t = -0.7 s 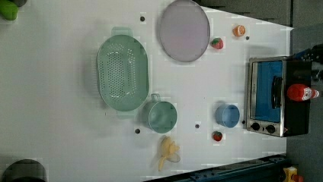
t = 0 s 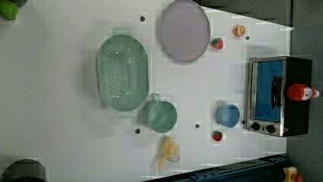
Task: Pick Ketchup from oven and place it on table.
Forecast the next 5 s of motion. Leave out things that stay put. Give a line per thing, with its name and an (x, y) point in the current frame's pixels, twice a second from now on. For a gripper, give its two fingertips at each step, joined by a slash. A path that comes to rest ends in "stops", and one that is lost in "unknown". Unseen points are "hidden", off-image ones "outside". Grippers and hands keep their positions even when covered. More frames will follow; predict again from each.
red ketchup bottle: (302, 93) (302, 93) (302, 93) (302, 94) (303, 94) (304, 95) (310, 98) (321, 84) (309, 70) (272, 78) (234, 86)
black robot gripper: outside outside outside (310, 85)/(310, 109) (309, 85)/(309, 107) (308, 87)/(308, 105) (308, 90)/(309, 108) outside outside outside (221, 84)/(229, 98)

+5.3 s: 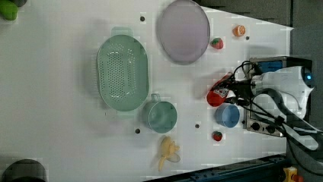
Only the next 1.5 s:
red ketchup bottle: (220, 90) (217, 91) (214, 92) (212, 92)
black robot gripper: (215, 87)/(224, 101) (241, 72)/(251, 90) (268, 56)/(278, 79) (283, 47)/(293, 73)

